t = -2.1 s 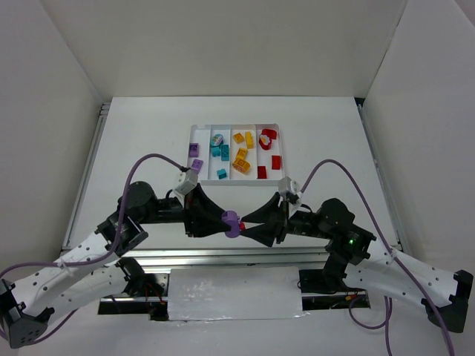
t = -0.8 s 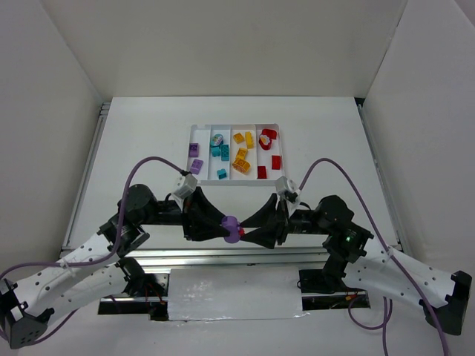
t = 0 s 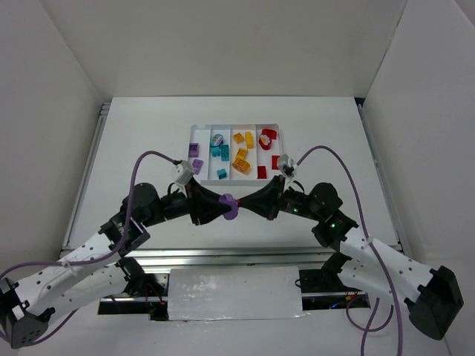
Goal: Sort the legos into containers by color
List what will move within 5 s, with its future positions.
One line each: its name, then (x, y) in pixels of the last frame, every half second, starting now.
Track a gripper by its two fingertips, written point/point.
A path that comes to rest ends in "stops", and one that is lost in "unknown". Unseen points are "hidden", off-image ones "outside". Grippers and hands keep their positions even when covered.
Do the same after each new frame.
rounded purple lego: (229, 207) (220, 181) (196, 169) (165, 172) (157, 169) (151, 180) (193, 147) (199, 136) stops
tiny red lego: (238, 202) (207, 162) (205, 156) (206, 156) (206, 156) hidden (206, 156) stops
robot's left gripper: (227, 199)/(231, 207) (218, 174)/(227, 177) (189, 161)/(199, 162) (159, 166)/(171, 163) (145, 166)/(157, 163) (143, 176)/(155, 174) (191, 144)/(201, 143) (194, 130)/(204, 129) (192, 138)/(205, 136) (200, 143)/(205, 142) (198, 153)/(208, 152)
robot's right gripper: (239, 200)/(239, 200) (251, 178)/(251, 178) (252, 172)/(254, 172) (227, 161)/(241, 163) (204, 143)/(211, 144) (208, 163)/(216, 163) (262, 155)/(277, 157) (281, 180)/(296, 182) (281, 186)/(296, 187) (279, 190)/(294, 191) (278, 192)/(293, 193)

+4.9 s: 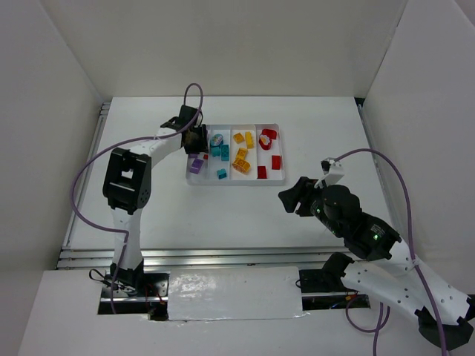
robot's left gripper: (198, 153)/(208, 151) (200, 157)/(208, 156) (200, 156)/(208, 156) (198, 155)/(206, 155) (198, 156)/(206, 156) (199, 157)/(208, 156) (202, 156)/(205, 155) (200, 156)/(203, 156) (200, 142)/(204, 141) (248, 143)/(252, 144) (273, 148)/(276, 149)
robot's right gripper: (278, 192)/(293, 193) (278, 193)/(293, 193) (277, 194)/(292, 194) (277, 194)/(291, 194) (275, 196)/(290, 196) (273, 197)/(288, 197) (273, 197)/(287, 197) (273, 198)/(288, 198) (278, 196)/(293, 196) (303, 185)/(326, 190) (313, 191)/(335, 197)

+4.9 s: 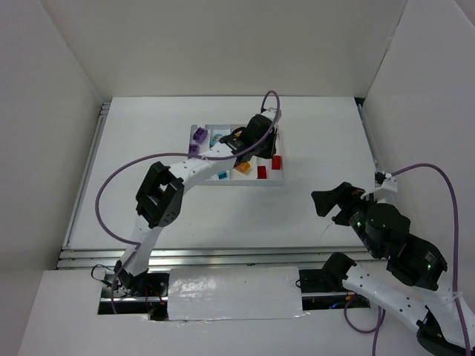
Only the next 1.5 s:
robot's left gripper: (271, 150)/(274, 150) (265, 149)/(277, 152) (251, 149)/(270, 153) (135, 132)/(166, 120)
robot's right gripper: (312, 190)/(335, 196) (312, 194)/(334, 199) (310, 195)/(333, 200) (336, 178)/(361, 180)

